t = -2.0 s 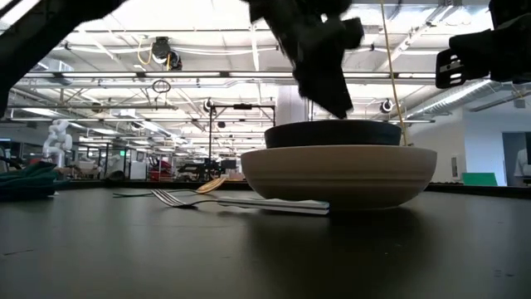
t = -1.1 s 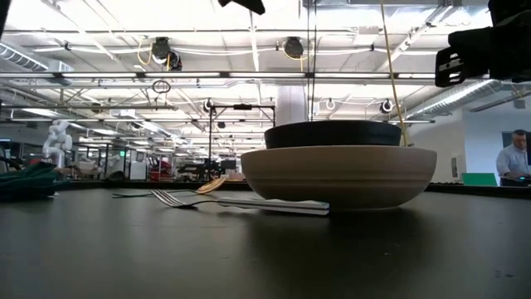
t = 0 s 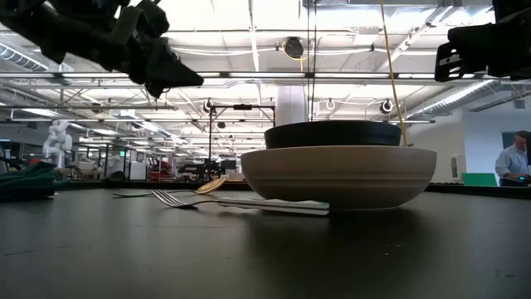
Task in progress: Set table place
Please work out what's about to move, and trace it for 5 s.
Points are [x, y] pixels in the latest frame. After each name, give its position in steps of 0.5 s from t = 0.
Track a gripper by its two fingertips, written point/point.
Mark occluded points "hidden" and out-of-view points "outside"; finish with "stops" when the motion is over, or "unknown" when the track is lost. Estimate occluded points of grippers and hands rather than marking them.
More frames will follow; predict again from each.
left gripper: [200, 84]/[203, 80] [191, 97]/[193, 93] [186, 115]/[188, 111] [185, 115]/[188, 111] [167, 123]/[179, 115] [138, 135]/[165, 122] [152, 125]/[177, 114] [201, 154]/[204, 149] [192, 152]/[212, 155] [194, 172]/[216, 174] [198, 198]/[218, 197]
right gripper: [437, 80]/[440, 48] [436, 82]/[439, 51] [436, 83]/[439, 51] [436, 86]/[438, 54] [434, 88]/[435, 56] [431, 89]/[431, 57] stops

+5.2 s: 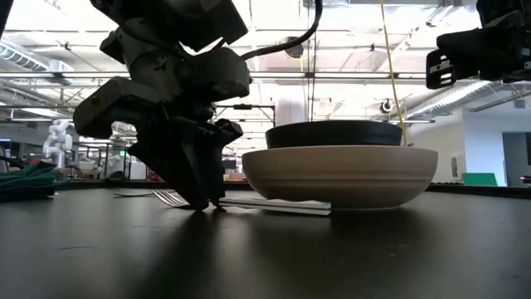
fork with striped white handle: [247, 204] [247, 205] [247, 189] [280, 151] [274, 164] [270, 189] [270, 199] [270, 209] [270, 217] stops
left gripper: [200, 208]/[219, 206] [206, 211]/[214, 208] [204, 203]/[212, 199] [250, 168]/[257, 159] [248, 184]/[256, 174] [236, 210]/[246, 200] outside outside outside outside outside

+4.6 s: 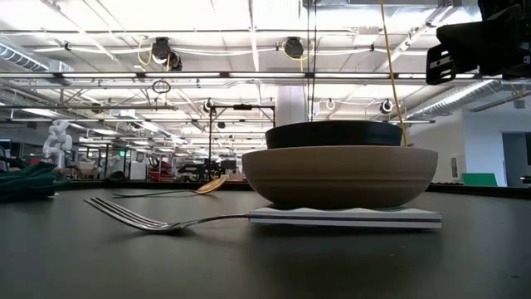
left gripper: outside outside outside outside outside outside [120, 40]/[123, 36] [118, 55]/[120, 51] [115, 71]/[118, 66] [114, 80]/[116, 75] [114, 80]/[117, 75]
right gripper: [429, 82]/[430, 51] [429, 82]/[430, 51] [429, 82]/[430, 51] [429, 84]/[430, 52] [429, 84]/[430, 52] [429, 84]/[430, 52] [429, 84]/[430, 52] [429, 84]/[430, 53] [429, 85]/[430, 53] [423, 79]/[424, 48] [409, 65]/[409, 34]

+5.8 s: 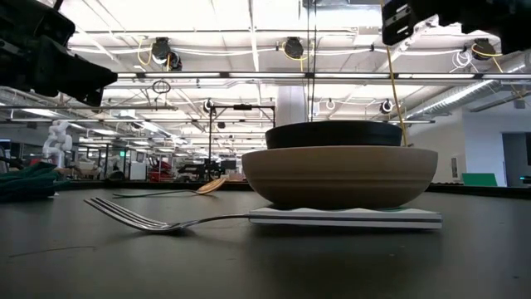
left gripper: [114, 81]/[117, 76] [114, 81]/[117, 76] [114, 81]/[117, 76] [114, 81]/[117, 76] [114, 81]/[117, 76] [114, 81]/[116, 76] [114, 85]/[117, 80] [115, 91]/[118, 86] [116, 96]/[119, 91] stops
right gripper: [386, 43]/[385, 12] [368, 41]/[366, 13] [350, 39]/[346, 15] [333, 37]/[327, 17] [315, 32]/[308, 14] [297, 26]/[290, 11] [282, 35]/[259, 9] [275, 59]/[238, 29] [272, 88]/[227, 62] [261, 95]/[217, 68] [256, 89]/[212, 69]

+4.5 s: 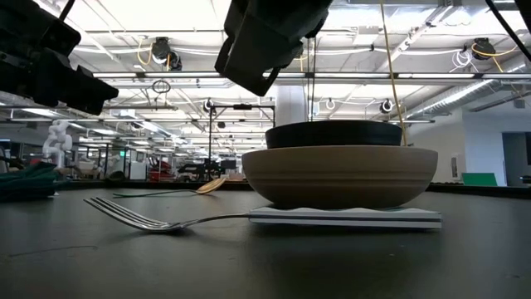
right gripper: [261, 95]/[217, 68] [256, 89]/[212, 69] [252, 87]/[207, 77] [244, 119]/[215, 112] [235, 164]/[227, 158] [237, 180]/[229, 174] [239, 195]/[230, 190] [238, 195]/[228, 188] [233, 190]/[221, 183] [227, 185]/[212, 177] [248, 200]/[237, 194]

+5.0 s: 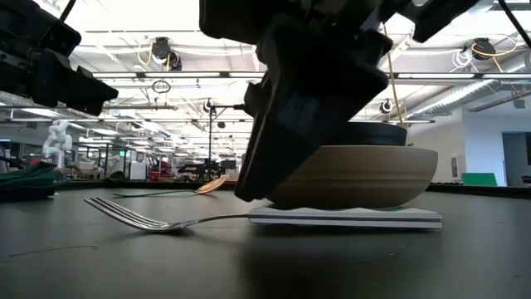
fork with striped white handle: [270, 217] [267, 219] [251, 200] [235, 180] [242, 117] [264, 27] [300, 13] [304, 17] [314, 17] [324, 17] [334, 17]
left gripper: [116, 96]/[119, 91] [116, 96]/[119, 91] [116, 96]/[119, 91] [116, 96]/[119, 91] [116, 96]/[119, 91] [116, 96]/[119, 91] [117, 95]/[119, 90] [119, 92]/[121, 87] [124, 81]/[126, 76] [129, 70]/[131, 66] [134, 59]/[136, 55]
right gripper: [248, 200]/[237, 194] [238, 230]/[227, 221] [229, 211]/[219, 203] [220, 192]/[211, 184] [226, 128]/[217, 121] [241, 35]/[232, 28] [277, 18]/[271, 12] [285, 22]/[280, 17] [295, 23]/[289, 18] [304, 24]/[299, 19] [314, 25]/[309, 20]

